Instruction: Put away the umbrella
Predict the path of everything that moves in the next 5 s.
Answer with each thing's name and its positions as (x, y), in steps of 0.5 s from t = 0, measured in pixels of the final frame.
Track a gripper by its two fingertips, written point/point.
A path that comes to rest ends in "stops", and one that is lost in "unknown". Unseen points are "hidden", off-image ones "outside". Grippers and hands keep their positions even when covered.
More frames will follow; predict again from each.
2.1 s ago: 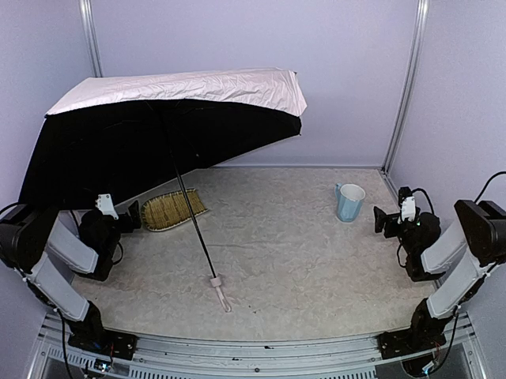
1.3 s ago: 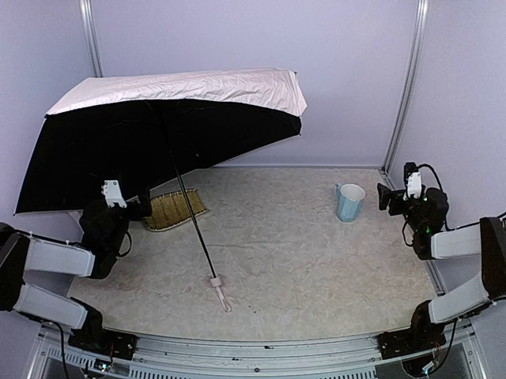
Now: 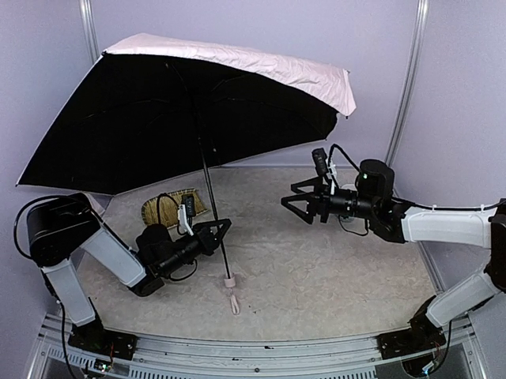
pink umbrella with black lining: (188, 115) (230, 99) (257, 91) (261, 90) (259, 88) (258, 89) (255, 90) (256, 93) (251, 103) (268, 149) (267, 145)
robot's left gripper: (229, 221)/(230, 221) (270, 229)/(270, 229) (282, 230)/(283, 230) (285, 229)/(286, 230) (286, 228)/(287, 228) (286, 229)/(286, 229) (283, 228)/(284, 228) (282, 228)/(283, 228) (278, 224)/(279, 225) (279, 217)/(280, 218) (277, 220)/(277, 221)
robot's right gripper: (282, 199)/(291, 187) (256, 119)/(258, 116) (260, 97)/(260, 100) (269, 88)/(266, 92) (274, 81)/(270, 84) (267, 81)/(266, 83) (264, 84)/(263, 85) (262, 88)/(262, 88) (263, 89)/(266, 92) (259, 96)/(277, 93) (267, 89)/(292, 87)

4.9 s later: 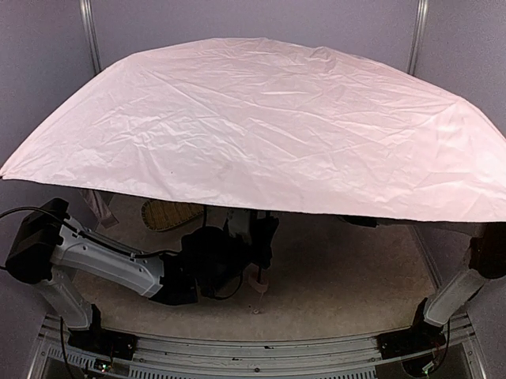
pink umbrella with black lining: (265, 142) (277, 156) (262, 197) (264, 207) (275, 198) (286, 187) (295, 177) (270, 202) (241, 231) (251, 236) (290, 191)
robot's left gripper: (276, 220)/(277, 220) (277, 221)/(278, 221) (253, 218)/(254, 218) (238, 226)/(239, 226) (234, 243)/(245, 256) (187, 240)/(210, 256) (99, 212)/(119, 200) (74, 183)/(96, 168) (68, 190)/(88, 175) (79, 183)/(101, 172) (84, 193)/(109, 180)
robot's right gripper: (265, 94)/(289, 91) (274, 88)/(283, 87) (230, 102)/(235, 97) (225, 128)/(229, 122) (249, 127)/(253, 124) (287, 93)/(291, 92) (297, 77)/(301, 75) (265, 55)/(268, 51) (232, 237)/(233, 232) (231, 206)/(232, 201) (279, 128)/(281, 122)

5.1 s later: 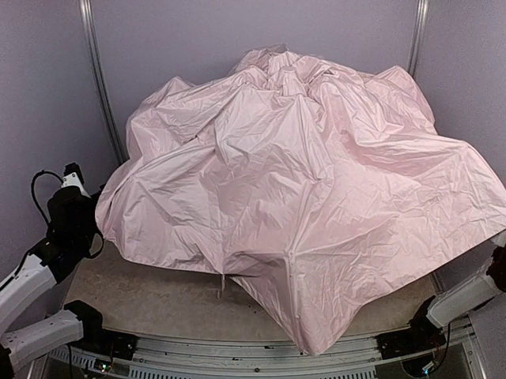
pink umbrella with black lining: (296, 183) (289, 218) (258, 240) (258, 264) (281, 242) (284, 234) (280, 230) (277, 225) (242, 220) (263, 218) (289, 206)
robot's left gripper: (85, 195)/(110, 183) (68, 166)/(90, 152) (65, 161)/(87, 147) (171, 186)/(196, 193) (204, 185)/(224, 213) (226, 183)/(245, 216) (249, 204)/(253, 216) (223, 199)/(224, 203) (210, 201)/(210, 206) (215, 199)/(215, 204) (226, 190)/(227, 195)
robot's right gripper: (281, 127)/(283, 121) (260, 170)/(261, 164) (226, 202)/(227, 196) (249, 268)/(249, 264) (247, 219)/(247, 214) (266, 218)/(265, 212) (267, 231)/(265, 210) (292, 223)/(297, 180) (300, 219)/(293, 173) (277, 219)/(273, 208) (268, 209)/(264, 200)

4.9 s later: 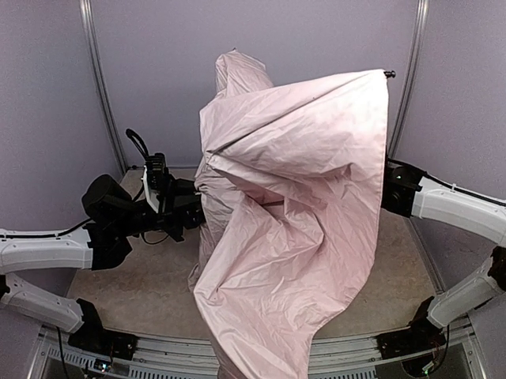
pink umbrella with black lining: (289, 209) (294, 177) (300, 145) (302, 119) (289, 126) (308, 164) (298, 210) (244, 261) (247, 262) stops
robot's left gripper: (227, 191)/(227, 196) (203, 172)/(216, 201) (200, 214)/(208, 237) (241, 229)/(248, 264) (258, 253)/(258, 253) (231, 228)/(231, 228) (241, 200)/(241, 200) (244, 212)/(245, 213) (205, 189)/(227, 208) (166, 166)/(196, 178) (237, 210)/(251, 247)
robot's right gripper: (267, 210)/(264, 201) (284, 182)/(283, 175) (307, 102)/(308, 95) (307, 73)/(307, 66) (305, 73)/(305, 66) (323, 109)/(321, 97) (289, 226)/(285, 214) (270, 281)/(268, 274) stops

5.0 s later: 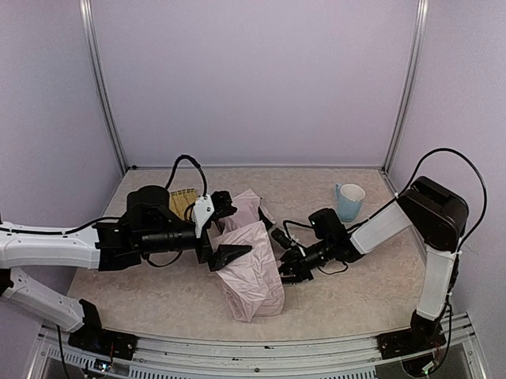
pink umbrella with black lining: (250, 259) (250, 258) (252, 258) (254, 259) (253, 259) (252, 256) (256, 254) (261, 259) (261, 259) (263, 255) (266, 251)
robot's left gripper: (237, 210)/(251, 247) (252, 211)/(252, 211) (252, 242)/(252, 242) (253, 243)/(253, 243) (253, 244)/(253, 244) (253, 245)/(253, 246) (218, 192)/(235, 205) (240, 258)/(243, 294) (259, 269)/(259, 301) (259, 277)/(260, 291) (265, 281)/(265, 286)
robot's right gripper: (271, 278)/(271, 274) (273, 283)/(272, 279) (275, 285)/(275, 279) (287, 261)/(302, 239) (258, 305)/(256, 271) (251, 292)/(249, 279) (262, 298)/(262, 290) (271, 301)/(271, 298) (271, 300)/(271, 298) (278, 296)/(279, 286) (290, 278)/(293, 251)

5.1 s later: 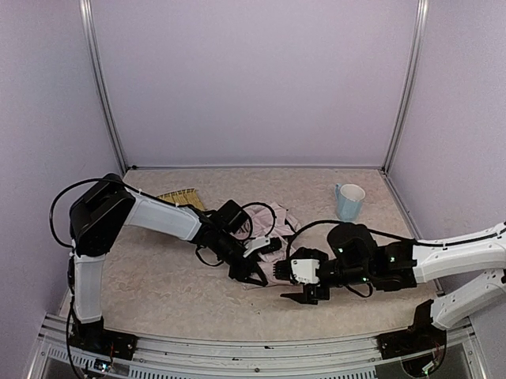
pink umbrella with black lining: (266, 249) (267, 250) (267, 250) (266, 253) (267, 256) (268, 259) (272, 259) (277, 258) (276, 260) (273, 260) (271, 261)
robot's left gripper: (265, 281)/(265, 286) (264, 282)/(264, 286) (263, 283)/(262, 287) (248, 256)/(249, 278) (244, 262)/(245, 296) (259, 269)/(257, 298) (259, 277)/(259, 289) (264, 283)/(264, 292) (266, 288)/(266, 295) (256, 281)/(255, 303) (209, 226)/(223, 261)
robot's right gripper: (283, 293)/(283, 263) (278, 288)/(276, 262) (275, 279)/(274, 270) (275, 286)/(274, 278) (277, 296)/(277, 290) (277, 297)/(276, 293) (278, 289)/(277, 277) (286, 280)/(289, 254) (283, 293)/(282, 267) (278, 287)/(278, 279) (276, 287)/(276, 280)

